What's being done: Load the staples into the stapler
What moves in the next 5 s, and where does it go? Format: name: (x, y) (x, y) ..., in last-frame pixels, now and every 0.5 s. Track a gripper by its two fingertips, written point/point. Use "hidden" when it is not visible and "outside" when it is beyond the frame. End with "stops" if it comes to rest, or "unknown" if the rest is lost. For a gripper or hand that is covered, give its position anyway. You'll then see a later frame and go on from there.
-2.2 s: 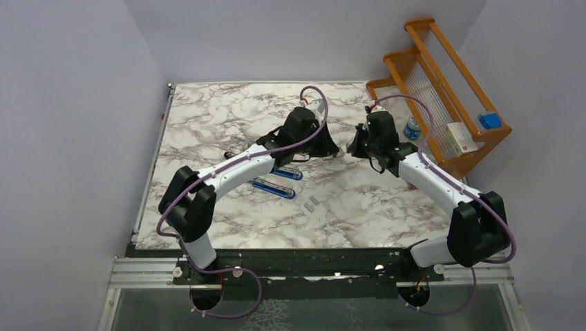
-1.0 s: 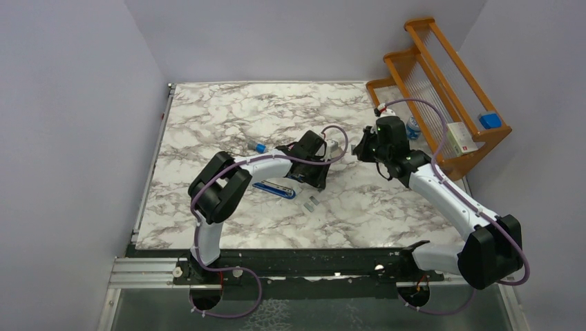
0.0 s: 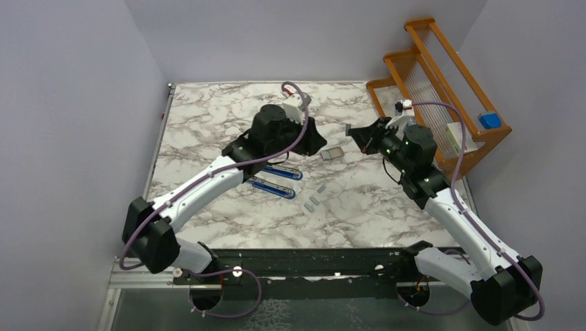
silver staple strip: (348, 130) (337, 126) (336, 133) (336, 134) (336, 134) stops
robot's left gripper: (316, 137)/(326, 141) (314, 117)/(318, 126) (328, 121)/(327, 140) (334, 122)/(334, 141) (335, 124)/(335, 138) (336, 127)/(336, 136) (336, 128)/(336, 134) (336, 129)/(336, 132) (336, 129)/(336, 132) (336, 129)/(336, 133) (337, 134)/(337, 137)
robot's right gripper: (350, 130)/(350, 130) (339, 124)/(339, 124) (338, 129)/(338, 129) (337, 130)/(337, 130) (337, 131)/(337, 131) (336, 131)/(336, 131) (336, 131)/(336, 131) (337, 131)/(337, 131) (337, 131)/(337, 130) (348, 130)/(349, 122) (373, 110)/(377, 107)

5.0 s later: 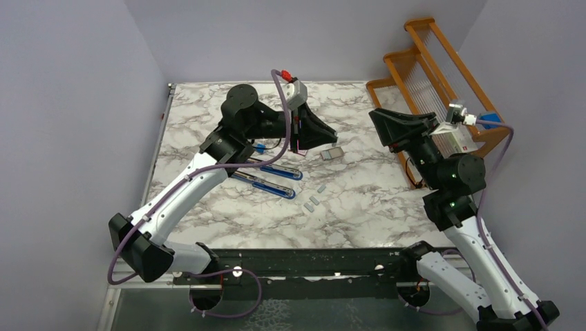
silver staple strip: (336, 139) hidden hidden hidden hidden (298, 216) stops
robot's left gripper: (337, 133)/(337, 137) (325, 175)/(326, 178) (309, 209)/(309, 212) (303, 216)/(303, 219) (302, 216)/(302, 221) (305, 212)/(305, 218) (315, 173)/(319, 181) (266, 159)/(281, 161) (253, 158)/(268, 157) (252, 154)/(267, 153) (252, 150)/(269, 150)
robot's right gripper: (373, 110)/(377, 107) (377, 109)/(383, 108) (379, 111)/(382, 110) (377, 112)/(381, 111) (378, 111)/(381, 110) (377, 111)/(387, 109) (380, 88)/(399, 96) (390, 88)/(409, 98) (390, 101)/(409, 110) (388, 102)/(409, 110) (380, 106)/(401, 113)

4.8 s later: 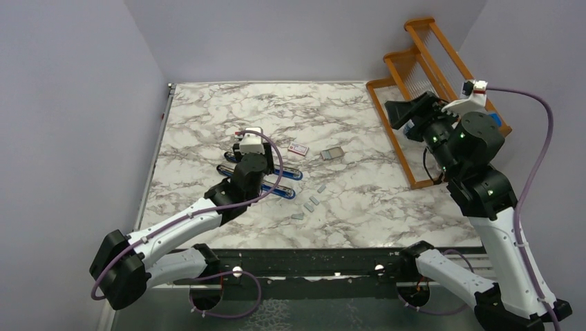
silver staple strip: (298, 216) (298, 216) (298, 216) (298, 216) (298, 216) (298, 216) (298, 216) (298, 216) (298, 216) (294, 208) (286, 191)
robot's left gripper: (253, 151)/(268, 151) (248, 146)/(267, 146) (242, 140)/(263, 141) (240, 141)/(262, 144) (241, 145)/(262, 149) (241, 145)/(262, 149) (241, 145)/(262, 149) (241, 145)/(262, 149) (240, 145)/(262, 149) (239, 145)/(260, 149) (233, 142)/(255, 144)
robot's right gripper: (389, 101)/(409, 109) (351, 128)/(372, 130) (327, 164)/(342, 154) (306, 214)/(310, 195) (300, 223)/(299, 206) (298, 223)/(298, 210) (299, 222)/(299, 213) (298, 221)/(299, 213) (299, 219)/(299, 214) (297, 215)/(297, 213) (289, 192)/(289, 189)

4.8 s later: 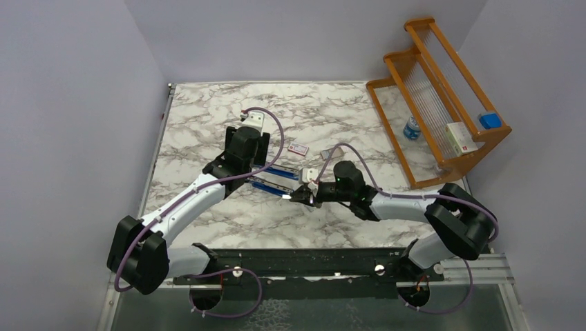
silver staple strip: (287, 197) (284, 181) (281, 173) (276, 170) (275, 175) (273, 182) stops
robot's left gripper: (237, 144)/(258, 148) (223, 138)/(246, 138) (214, 142)/(237, 142) (212, 145)/(235, 146) (210, 148)/(232, 149) (211, 151)/(233, 151) (214, 154)/(233, 154) stops
robot's right gripper: (289, 198)/(289, 196) (285, 182)/(286, 180) (282, 174)/(283, 172) (277, 172)/(278, 170) (277, 177)/(278, 175) (274, 185)/(275, 183) stops

